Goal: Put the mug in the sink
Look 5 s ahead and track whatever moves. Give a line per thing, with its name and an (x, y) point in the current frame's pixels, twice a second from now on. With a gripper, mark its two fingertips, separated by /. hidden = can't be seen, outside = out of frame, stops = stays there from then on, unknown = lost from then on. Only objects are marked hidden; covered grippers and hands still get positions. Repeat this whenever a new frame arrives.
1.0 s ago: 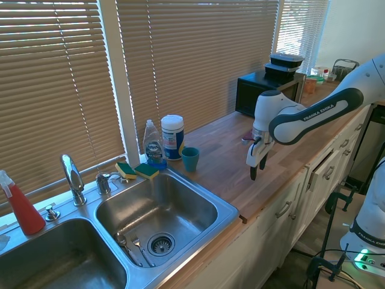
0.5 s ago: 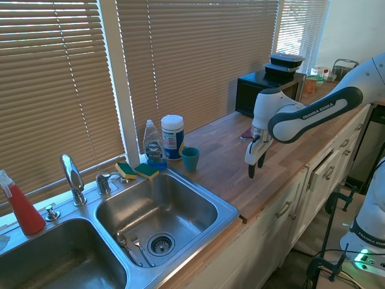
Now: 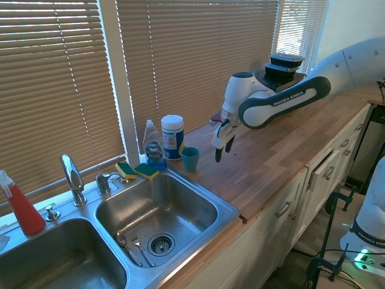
teal mug: (190, 159) (190, 159) (191, 159) (191, 160) (191, 160) (193, 161) (189, 163) (179, 176) (168, 203) (163, 221) (161, 222)
gripper: (229, 154)/(221, 164) (201, 152)/(191, 160) (192, 161)/(182, 170) (193, 164)/(183, 173) (192, 166)/(186, 172) (190, 168)/(188, 170) (185, 165)/(185, 165) (170, 186)/(170, 186) (160, 214)/(160, 215) (157, 231)/(157, 231) (155, 229)/(155, 230)

